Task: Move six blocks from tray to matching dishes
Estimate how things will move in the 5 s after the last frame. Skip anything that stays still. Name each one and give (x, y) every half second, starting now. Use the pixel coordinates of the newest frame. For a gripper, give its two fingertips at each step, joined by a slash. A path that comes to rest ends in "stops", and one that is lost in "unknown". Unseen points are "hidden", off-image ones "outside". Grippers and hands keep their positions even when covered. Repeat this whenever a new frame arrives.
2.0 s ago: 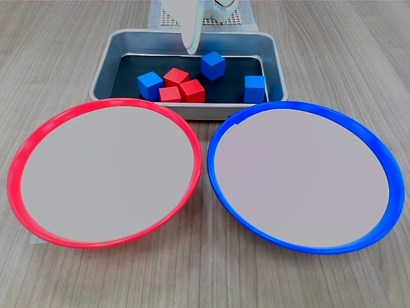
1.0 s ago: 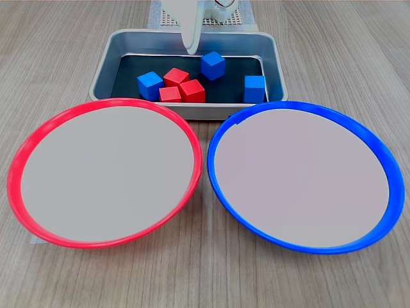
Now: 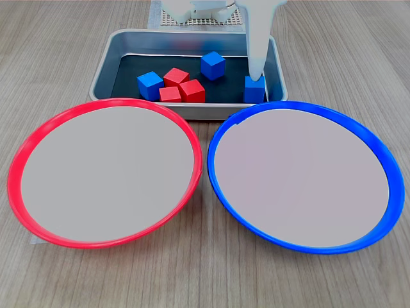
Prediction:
blue block: (254, 89) (254, 89) (263, 83) (306, 113) (295, 146) (285, 180) (279, 200) (279, 200) (277, 199) (275, 199) (272, 199)
blue block: (213, 65) (213, 65) (213, 65) (213, 65) (213, 65) (213, 65) (241, 76) (312, 104) (321, 133) (315, 164) (309, 194)
white robot gripper: (255, 81)/(254, 69) (248, 97)/(248, 77) (256, 100)/(256, 80) (299, 132)/(293, 112) (268, 110)/(255, 90) (238, 88)/(217, 69) (250, 85)/(222, 69) (326, 112)/(293, 102) (306, 112)/(275, 101) (261, 106)/(235, 91) (217, 101)/(195, 81)

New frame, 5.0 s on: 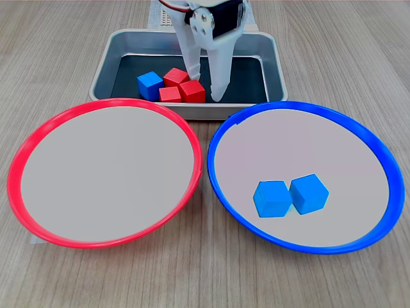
blue block: (309, 194) (309, 194) (309, 194) (309, 194) (309, 194) (309, 194) (309, 194) (309, 196) (309, 203) stops
blue block: (151, 86) (151, 86) (151, 86) (151, 86) (151, 86) (150, 86) (156, 76) (196, 86) (272, 150) (303, 176) (303, 176)
red block: (192, 93) (162, 116) (131, 138) (111, 196) stops
white robot gripper: (217, 101)/(195, 81) (172, 124)/(162, 102) (127, 147)/(129, 123) (119, 124)/(122, 107) (135, 90)/(132, 74) (144, 88)/(138, 70) (155, 88)/(145, 70) (183, 75)/(172, 60) (228, 79)/(215, 70) (183, 47)/(172, 37) (193, 84)/(173, 67)

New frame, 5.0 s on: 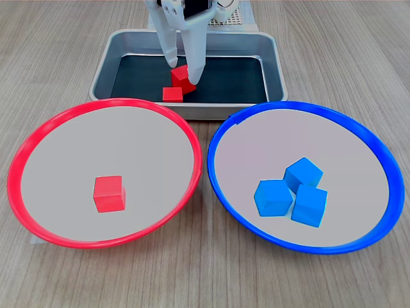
red block: (183, 80) (176, 59) (155, 122) (135, 184) (135, 184) (135, 184) (135, 184) (135, 184) (134, 185) (132, 186) (130, 188)
red block: (173, 99) (173, 99) (173, 99) (173, 99) (173, 99) (172, 99) (167, 97) (163, 94) (156, 104) (143, 134) (130, 163)
white robot gripper: (193, 84)/(173, 67) (178, 70)/(167, 53) (165, 68)/(158, 55) (152, 67)/(149, 58) (168, 86)/(156, 74) (184, 105)/(163, 90) (178, 108)/(158, 95) (172, 106)/(154, 91) (171, 94)/(157, 79) (173, 67)/(164, 57) (174, 40)/(172, 35)

